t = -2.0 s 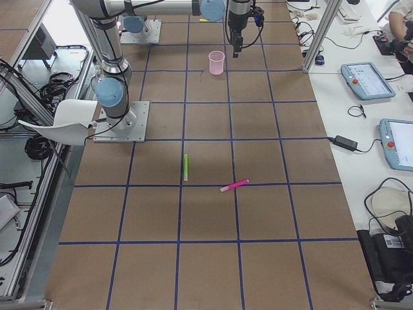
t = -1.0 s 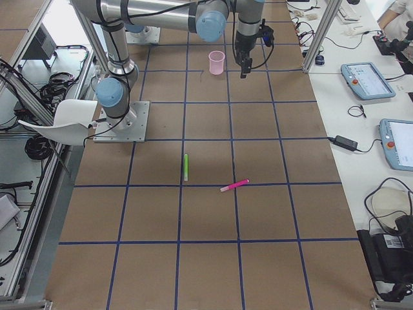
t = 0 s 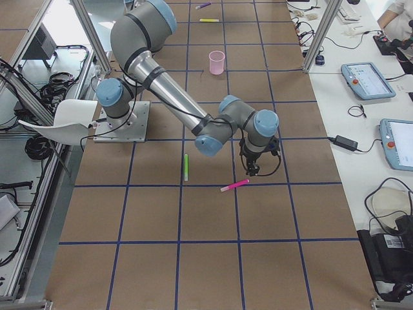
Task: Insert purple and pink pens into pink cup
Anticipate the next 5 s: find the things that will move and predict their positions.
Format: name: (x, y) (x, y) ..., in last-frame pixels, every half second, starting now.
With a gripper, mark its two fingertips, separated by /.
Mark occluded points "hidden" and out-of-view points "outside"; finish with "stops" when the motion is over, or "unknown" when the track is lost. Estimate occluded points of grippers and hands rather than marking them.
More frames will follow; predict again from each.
pink pen: (235, 185) (235, 185) (235, 185) (235, 185) (240, 164) (248, 134) (244, 88) (233, 46) (227, 49) (221, 56) (215, 62)
robot's left gripper: outside outside outside outside/(214, 4) (208, 3)/(213, 7) (208, 3)/(212, 6) (209, 5)/(211, 6) (209, 5)/(210, 6) outside outside outside
robot's right gripper: (242, 155)/(248, 173) (236, 170)/(245, 187) (237, 174)/(246, 188) (239, 178)/(243, 186) (242, 178)/(244, 181) (254, 135)/(256, 137) (255, 70)/(257, 72) (238, 38)/(240, 40) (230, 36)/(231, 38) (225, 41)/(226, 42) (224, 40)/(230, 46)

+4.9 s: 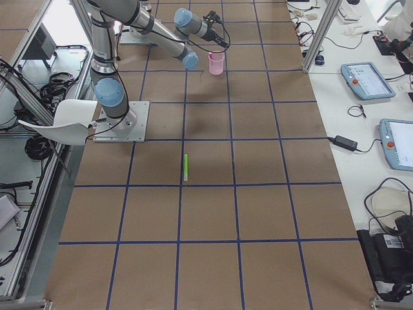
purple pen: hidden hidden hidden hidden (230, 40) (227, 46) (224, 52) (221, 57) (219, 60) stops
robot's left gripper: outside outside (247, 8)/(248, 9) (244, 19)/(246, 20) (238, 31)/(239, 32) (234, 37)/(236, 39) (232, 41)/(233, 43) (230, 45)/(232, 46) (228, 43)/(233, 49) (232, 28)/(238, 38) (232, 6)/(235, 17)
robot's right gripper: (223, 41)/(229, 46) (240, 37)/(249, 45) (257, 42)/(265, 53) (253, 45)/(260, 58) (239, 39)/(243, 53) (234, 37)/(237, 51) (236, 39)/(237, 52) stops

